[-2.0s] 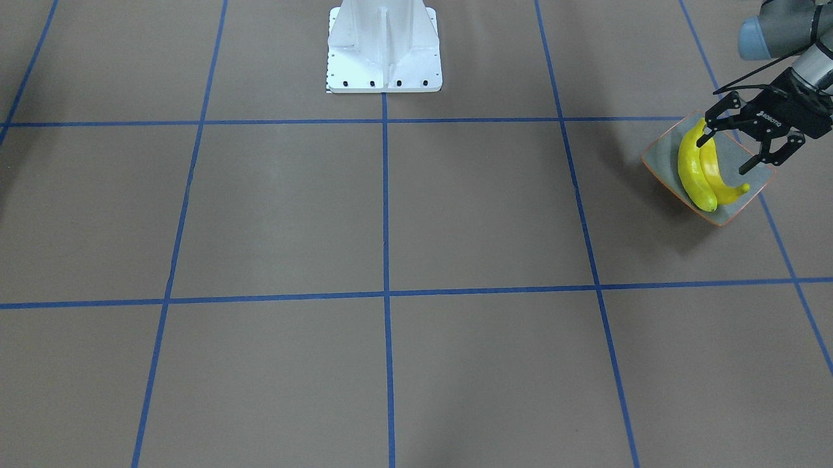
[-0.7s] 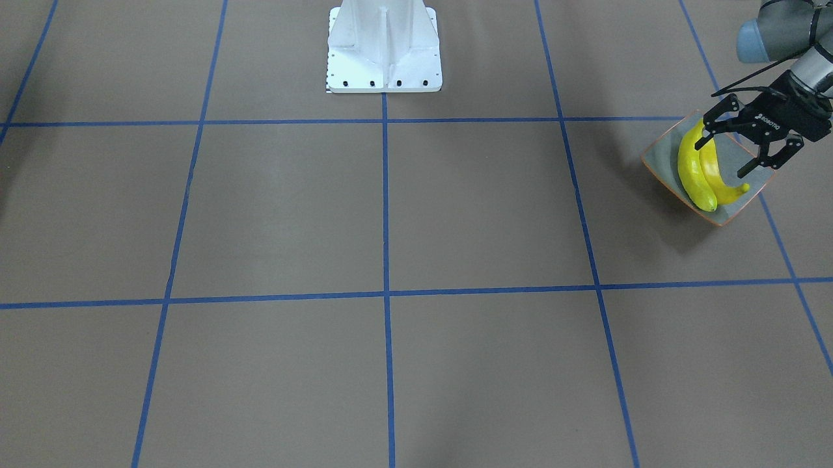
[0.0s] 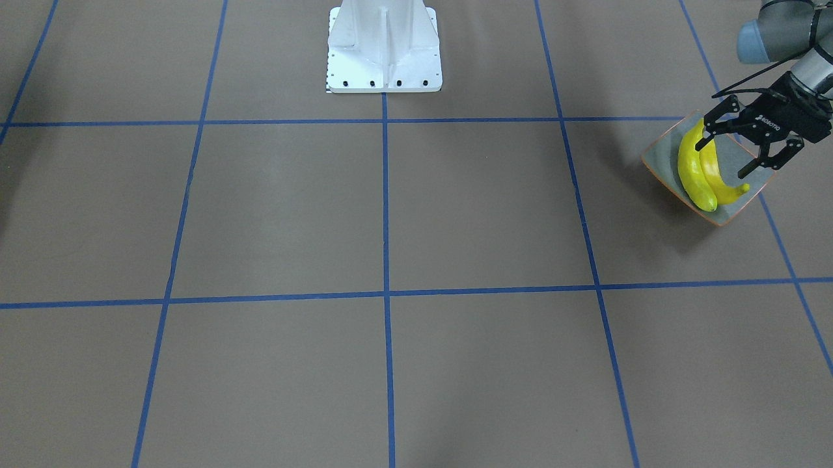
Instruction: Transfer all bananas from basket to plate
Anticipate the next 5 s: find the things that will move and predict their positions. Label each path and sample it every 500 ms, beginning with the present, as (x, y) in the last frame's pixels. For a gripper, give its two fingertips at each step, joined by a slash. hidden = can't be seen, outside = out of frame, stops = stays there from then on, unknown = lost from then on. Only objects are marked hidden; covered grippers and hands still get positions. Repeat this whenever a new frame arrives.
small yellow banana: hidden hidden hidden hidden (279, 264) (328, 246) (405, 217) (439, 195) (455, 175) (468, 160) (481, 161)
robot's left gripper: (738, 176)/(698, 150) (738, 176)/(698, 151) (734, 179)/(694, 155) (724, 187)/(684, 163) (700, 200)/(661, 174) (624, 199)/(590, 170) (530, 163)/(497, 127) (503, 149)/(469, 111) (493, 140)/(460, 101) (480, 130)/(455, 98) (474, 127)/(459, 109)
robot's right gripper: outside outside outside outside (219, 287)/(193, 286) (373, 241)/(350, 243) (430, 215)/(406, 219) (463, 182)/(440, 191) (479, 158)/(457, 170) (482, 148)/(461, 161) (480, 140)/(453, 157)

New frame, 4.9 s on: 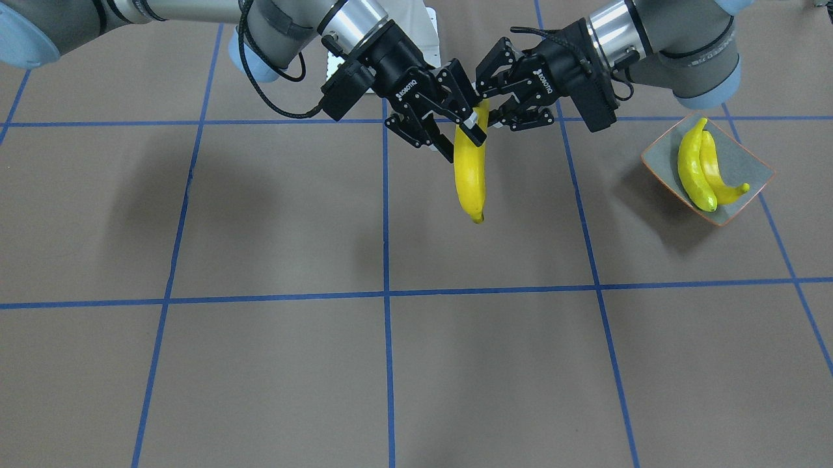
small yellow banana: (471, 161) (530, 158) (590, 155) (658, 155) (733, 157) (761, 158) (764, 159) (762, 159) (744, 157) (726, 154) (721, 153)
robot's left gripper: (473, 126)/(458, 108) (492, 130)/(478, 114) (580, 127)/(567, 114) (660, 128)/(645, 116) (735, 131)/(715, 121) (794, 141)/(771, 136) (796, 139)/(773, 134) (774, 141)/(752, 135) (782, 146)/(736, 131) (769, 159)/(721, 142) (767, 167)/(718, 148)
robot's right gripper: (480, 143)/(456, 158) (449, 128)/(409, 156) (351, 191)/(306, 204) (230, 235)/(181, 240) (132, 245)/(78, 250) (83, 238)/(26, 246) outside outside outside outside outside

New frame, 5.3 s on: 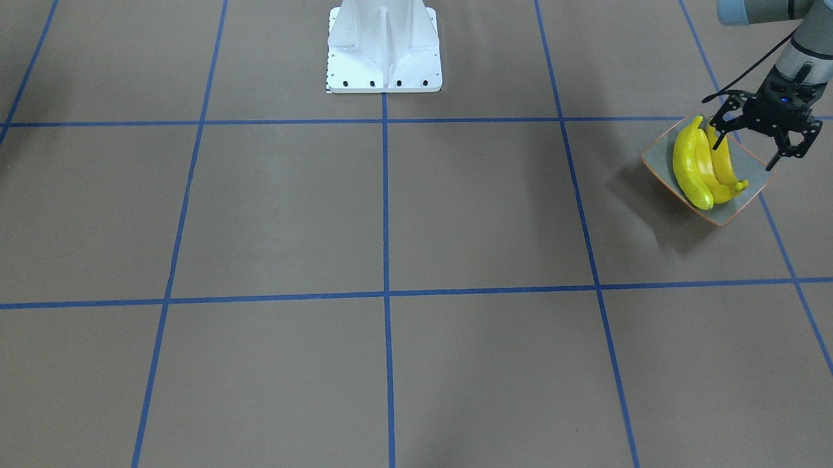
robot's left gripper: (767, 168)/(718, 149) (766, 168)/(716, 150) (766, 169)/(716, 151) (766, 169)/(716, 151) (765, 169)/(716, 151) (766, 169)/(716, 151) (765, 170)/(715, 152) (759, 176)/(708, 158) (723, 191)/(671, 174) (645, 185)/(599, 161) (516, 153)/(474, 120)
robot's right gripper: outside outside outside outside outside outside outside outside outside (9, 239)/outside (176, 236)/(158, 241)

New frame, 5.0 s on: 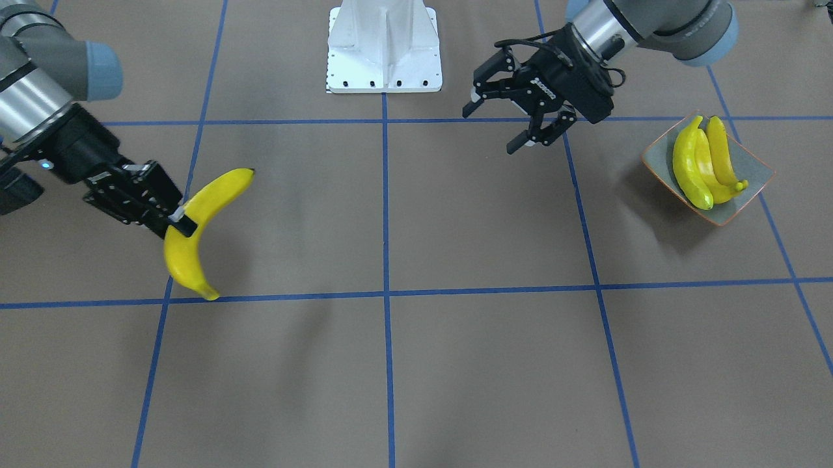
large curved yellow banana: (195, 230) (322, 193) (377, 169) (394, 155) (404, 143) (417, 134) (455, 146) (502, 157) (588, 161) (661, 164) (723, 167)
robot's left gripper: (507, 149)/(465, 115) (467, 131)/(427, 94) (460, 126)/(420, 88) (457, 125)/(418, 87) (444, 117)/(407, 78) (425, 106)/(409, 88) (437, 113)/(421, 96) (499, 133)/(484, 121) (589, 140)/(573, 130) (679, 142)/(661, 135) (766, 145)/(744, 140)
robot's right gripper: (192, 233)/(174, 238) (321, 195)/(301, 200) (382, 169)/(360, 174) (402, 141)/(380, 148) (414, 132)/(391, 139) (418, 128)/(394, 136) (422, 110)/(374, 130) (355, 157)/(306, 169) (279, 200)/(229, 206) (241, 215)/(189, 220) (237, 217)/(185, 221)

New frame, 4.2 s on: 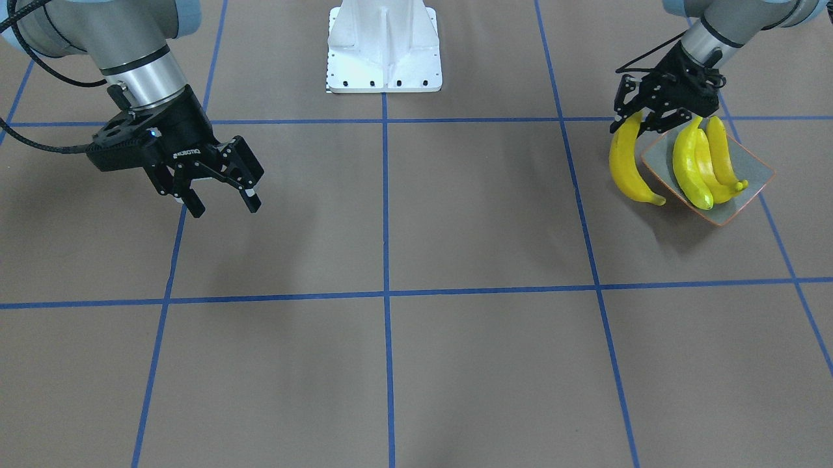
large curved yellow banana: (627, 162) (689, 165) (751, 168) (792, 170) (773, 171) (756, 172) stops
robot's left gripper: (629, 141)/(613, 132) (723, 140)/(703, 133) (793, 151)/(771, 147) (800, 153)/(778, 149) (781, 150)/(761, 145) (782, 150)/(745, 139) (780, 156)/(733, 140) (773, 150)/(726, 131) (825, 141)/(772, 126) outside outside
robot's right gripper: (254, 211)/(202, 216) (238, 216)/(186, 221) (236, 218)/(184, 222) (235, 218)/(183, 222) (234, 219)/(182, 222) (234, 219)/(182, 223) (234, 219)/(182, 223) (206, 224)/(152, 228) (102, 226)/(42, 231) outside outside

